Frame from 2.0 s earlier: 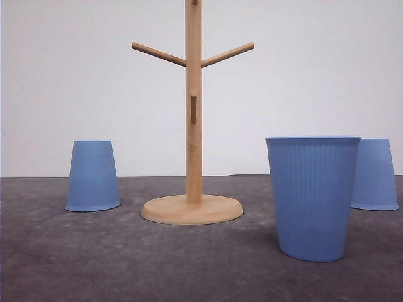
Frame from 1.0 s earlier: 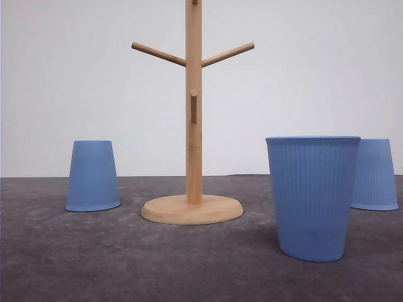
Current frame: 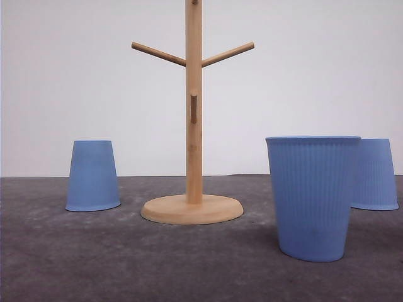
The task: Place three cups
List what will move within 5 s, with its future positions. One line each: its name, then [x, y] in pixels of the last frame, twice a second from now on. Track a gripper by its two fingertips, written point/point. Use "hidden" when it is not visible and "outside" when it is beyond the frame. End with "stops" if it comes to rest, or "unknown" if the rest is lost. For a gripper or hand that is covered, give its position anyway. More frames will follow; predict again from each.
blue ribbed cup: [93, 176] [93, 176] [93, 176] [93, 176] [93, 176] [94, 175] [93, 163] [72, 112] [52, 61] [76, 38] [109, 49]
left gripper: outside outside [57, 81]/[12, 87] [117, 132]/[63, 140] [121, 156]/[68, 164] [121, 163]/[75, 171] [111, 154]/[73, 161] [88, 97]/[49, 115] [66, 39]/[25, 69] [84, 8]/[53, 49] [116, 21]/[90, 63]

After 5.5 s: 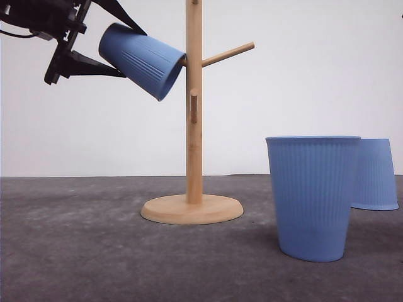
blue ribbed cup: [142, 60] [142, 66] [141, 69] [140, 66] [141, 68] stops
blue ribbed cup: [372, 175] [372, 175] [372, 175] [372, 175] [372, 175] [372, 175] [372, 175] [372, 175] [370, 175] [381, 157] [365, 60]
left gripper: [147, 35]/[126, 77] [149, 33]/[125, 82] [150, 28]/[123, 86] [124, 3]/[96, 65] outside outside outside outside outside outside outside
right gripper: outside outside outside outside outside [362, 60]/[402, 70] [349, 98]/[402, 108] [344, 139]/[393, 148] [353, 157]/[389, 167] [359, 142]/[398, 149] [354, 36]/[395, 59]

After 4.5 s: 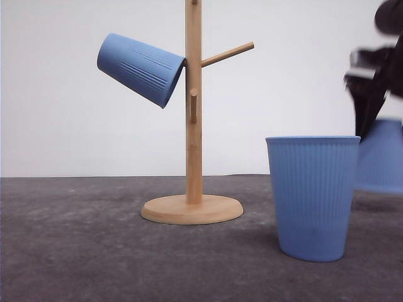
blue ribbed cup: [381, 157] [365, 60] [326, 21] [295, 22] [263, 35] [251, 58] [245, 66] stops
blue ribbed cup: [312, 197] [312, 197] [312, 197] [312, 197] [312, 197] [312, 197] [312, 197] [312, 197] [312, 197] [315, 195] [326, 186]
right gripper: [359, 142]/[398, 149] [354, 36]/[395, 59] [324, 0]/[346, 33] [295, 0]/[314, 36] [263, 5]/[281, 48] [252, 26]/[273, 70] [249, 31]/[272, 78] [272, 34]/[303, 79] [320, 51]/[364, 84] [338, 95]/[381, 116] [346, 142]/[367, 157]

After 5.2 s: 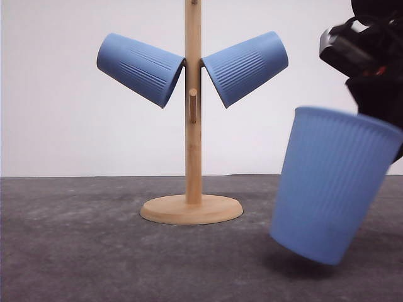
blue ribbed cup: [331, 182] [277, 66] [148, 1] hidden hidden hidden hidden hidden hidden [176, 45] [176, 61]
left gripper: outside outside outside outside outside outside outside outside outside [217, 5]/[181, 73] [214, 22]/[188, 91]
right gripper: [349, 160]/[362, 173] [302, 66]/[315, 87] [205, 0]/[216, 1] outside outside outside outside outside outside [333, 23]/[351, 52] [334, 25]/[352, 54]

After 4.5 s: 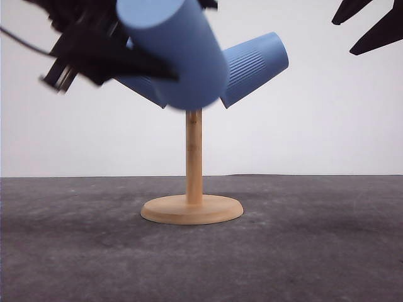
blue ribbed cup: [174, 49] [176, 62] [177, 74] [179, 90] [181, 106] [179, 115] [186, 118] [194, 120] [185, 121] stops
left gripper: [217, 6]/[179, 77] [214, 23]/[188, 92] [210, 39]/[198, 107] [209, 56]/[201, 120] [209, 74]/[203, 134] [206, 84]/[202, 141] [208, 75]/[203, 143] [212, 61]/[207, 143] [223, 20]/[218, 58] outside outside
right gripper: [333, 23]/[351, 52] [334, 25]/[352, 54] [335, 27]/[354, 56] [335, 27]/[354, 56] [335, 27]/[354, 56] [335, 27]/[354, 56] [335, 27]/[354, 56] [335, 27]/[354, 56] [335, 27]/[354, 56] [343, 40]/[364, 64] [370, 56]/[384, 66]

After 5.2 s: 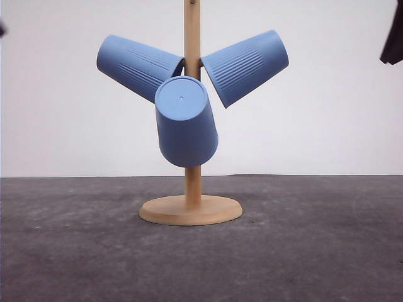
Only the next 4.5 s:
right gripper: [382, 60]/[392, 64] [395, 98]/[400, 103] [397, 106]/[402, 111] [397, 106]/[402, 111] [394, 100]/[399, 106] outside outside outside outside outside

